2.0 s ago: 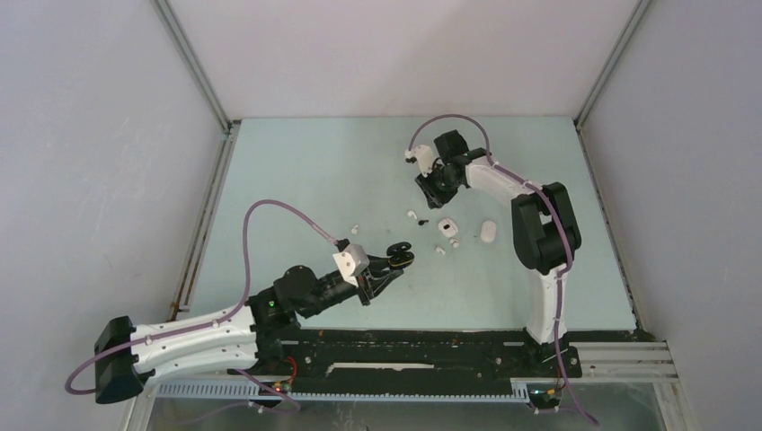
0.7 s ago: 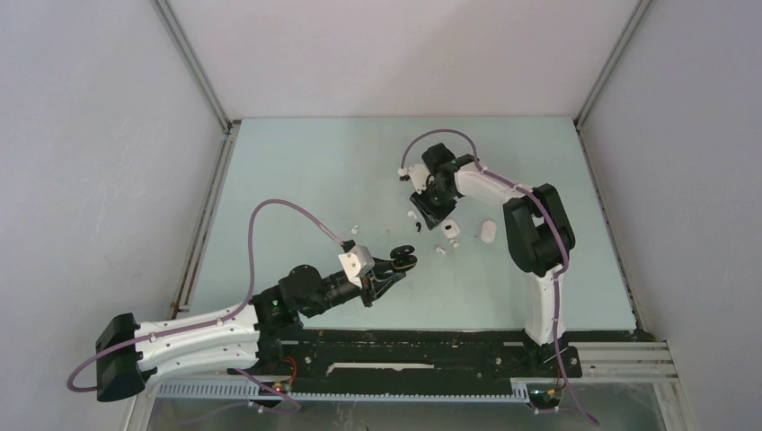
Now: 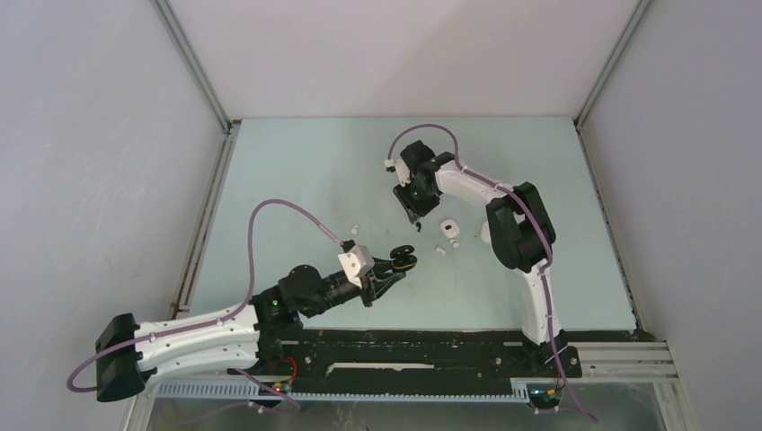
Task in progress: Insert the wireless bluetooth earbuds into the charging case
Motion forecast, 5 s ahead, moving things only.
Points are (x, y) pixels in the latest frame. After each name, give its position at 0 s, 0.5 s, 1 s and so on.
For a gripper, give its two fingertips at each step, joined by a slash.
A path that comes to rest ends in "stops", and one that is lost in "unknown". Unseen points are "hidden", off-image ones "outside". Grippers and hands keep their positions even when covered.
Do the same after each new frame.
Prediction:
black charging case: (404, 256) (405, 257) (406, 257) (408, 257) (411, 254) (417, 250) (424, 246) (432, 243) stops
black earbud: (418, 226) (420, 226) (422, 226) (425, 226) (442, 197) (448, 191) (440, 206) (429, 225) (424, 235) stops
robot's left gripper: (402, 266)/(405, 272) (404, 267)/(407, 273) (405, 268)/(408, 273) (406, 267)/(409, 273) (409, 267)/(412, 272) (417, 259)/(421, 264) (424, 252)/(427, 257) (435, 249)/(438, 255) stops
robot's right gripper: (412, 221)/(421, 215) (415, 223)/(422, 218) (420, 224)/(424, 221) (421, 225)/(424, 223) (439, 185)/(441, 183) (453, 181)/(456, 177) (431, 213)/(432, 209) (423, 223)/(424, 218) (422, 229)/(422, 223) (422, 235)/(423, 230) (422, 238)/(423, 233)

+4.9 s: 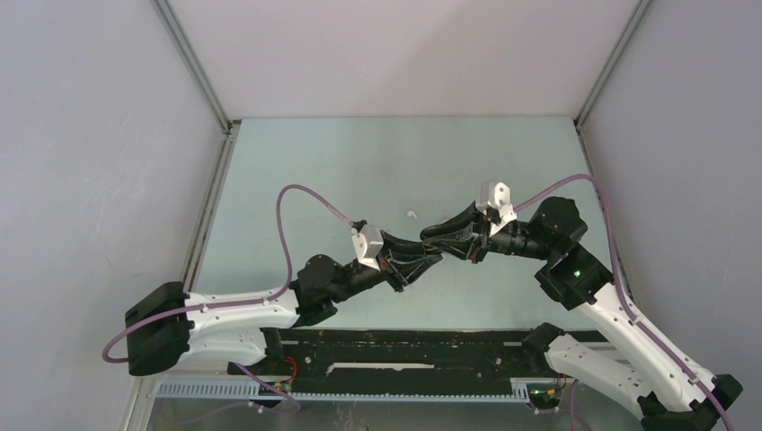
black charging case: (433, 242) (433, 241) (432, 240) (433, 240) (435, 240) (440, 246) (442, 269) (442, 276) stops
robot's left gripper: (439, 249)/(441, 254) (438, 248)/(440, 254) (437, 248)/(439, 254) (437, 248)/(440, 254) (438, 248)/(441, 254) (442, 257)/(444, 263) (438, 279)/(440, 285) (438, 284)/(439, 290) stops
robot's right gripper: (422, 238)/(423, 233) (423, 238)/(424, 233) (423, 241)/(423, 236) (422, 248)/(424, 233) (432, 241)/(432, 211) (448, 259)/(450, 217) (456, 277)/(456, 241) (455, 284)/(454, 250) (450, 283)/(450, 249) (447, 279)/(447, 248) (451, 292)/(448, 258)

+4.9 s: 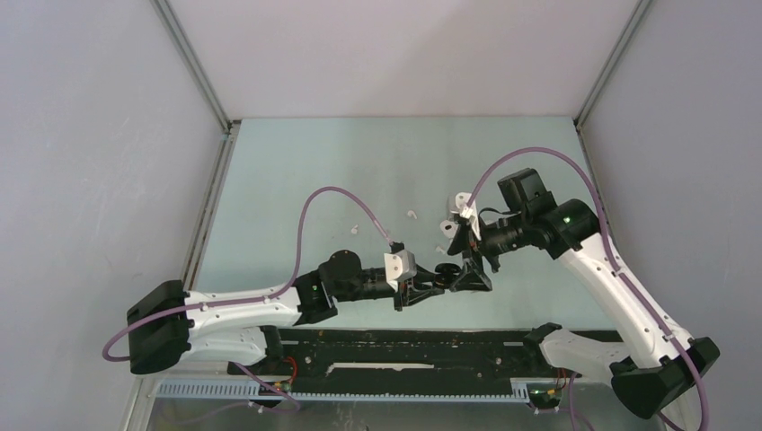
black charging case: (448, 275) (450, 274) (452, 276) (428, 254) (421, 260) (427, 264) (420, 270) (410, 270) stops
robot's left gripper: (444, 283)/(445, 290) (447, 281)/(448, 287) (449, 279)/(451, 285) (423, 254)/(426, 257) (418, 264)/(421, 265) (427, 273)/(431, 273) (416, 280)/(422, 280) (386, 276)/(396, 277) (380, 263)/(393, 265) (392, 256)/(405, 260) (399, 262)/(411, 266)
robot's right gripper: (450, 288)/(447, 255) (456, 301)/(449, 265) (472, 305)/(469, 264) (494, 260)/(506, 242) (505, 238)/(529, 231) (508, 232)/(533, 228) (508, 233)/(533, 229) (506, 235)/(532, 230) (460, 249)/(479, 234) (443, 235)/(460, 221) (446, 240)/(460, 228)

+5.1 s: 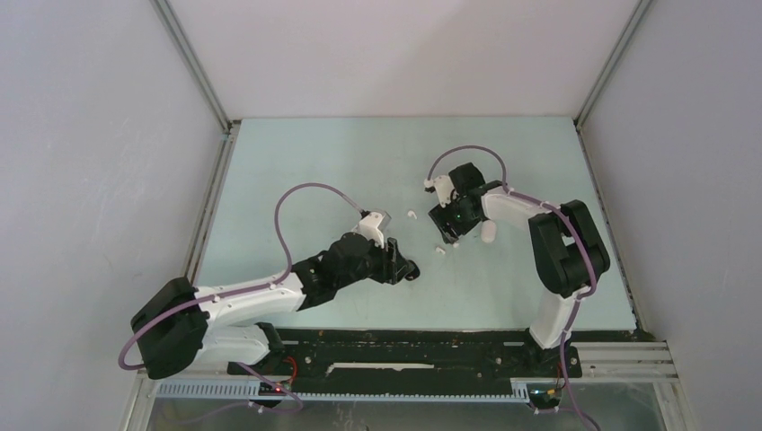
white charging case: (449, 227) (451, 227) (451, 234) (443, 247) (443, 253) (441, 257) (436, 261) (430, 267) (434, 268) (439, 272) (440, 281)
robot's left gripper: (400, 261)/(412, 266) (400, 263)/(413, 267) (414, 262)/(427, 265) (429, 257)/(439, 255) (438, 261)/(445, 258) (443, 256)/(446, 253) (438, 258)/(441, 257) (428, 265)/(430, 270) (432, 269)/(434, 275) (440, 274)/(441, 280) (437, 288)/(439, 299)
robot's right gripper: (446, 240)/(460, 228) (446, 235)/(455, 226) (447, 236)/(454, 224) (442, 259)/(446, 245) (445, 263)/(447, 248) (442, 265)/(444, 251) (443, 266)/(446, 247) (449, 270)/(449, 256) (445, 284)/(443, 268) (445, 280)/(444, 274) (449, 286)/(448, 278)

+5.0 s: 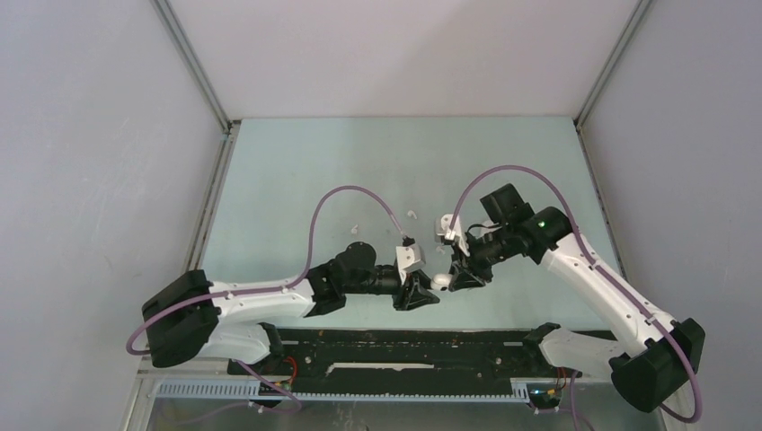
white charging case: (441, 282) (441, 285) (442, 287) (442, 287) (442, 286) (443, 283) (448, 287) (450, 294) stops
robot's right gripper: (449, 286)/(448, 279) (451, 291)/(450, 283) (451, 292)/(450, 285) (451, 292)/(451, 285) (451, 291)/(451, 284) (452, 289)/(454, 277) (453, 282)/(455, 269) (457, 266)/(459, 251) (458, 295)/(457, 278) (456, 298)/(455, 279) (457, 303)/(455, 282)

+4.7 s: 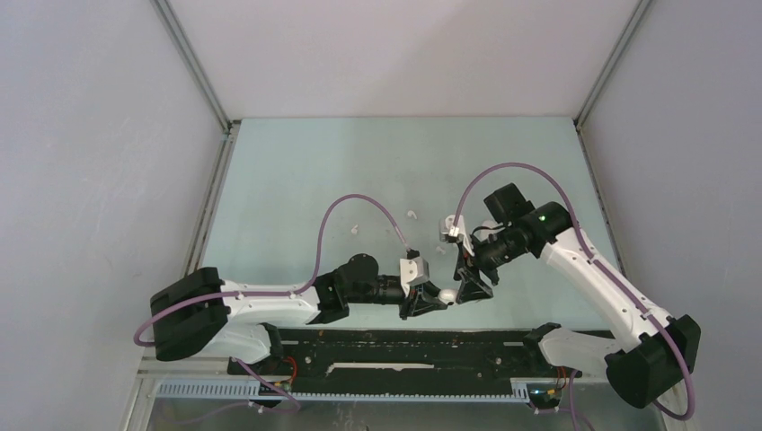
white charging case: (448, 295) (448, 294) (449, 292) (449, 289) (430, 278) (411, 264) (403, 260) stops
robot's left gripper: (447, 300)/(448, 305) (448, 298)/(449, 304) (448, 299)/(448, 305) (448, 298)/(448, 304) (426, 283)/(428, 288) (409, 271)/(412, 276) (402, 268)/(405, 273) stops
robot's right gripper: (456, 300)/(454, 280) (457, 299)/(456, 279) (455, 289)/(455, 272) (468, 274)/(466, 253) (475, 239)/(481, 229) (461, 232)/(467, 227) (425, 209)/(432, 203) (406, 206)/(420, 197) (405, 213)/(416, 206) (405, 215)/(414, 209) (407, 217)/(414, 212)

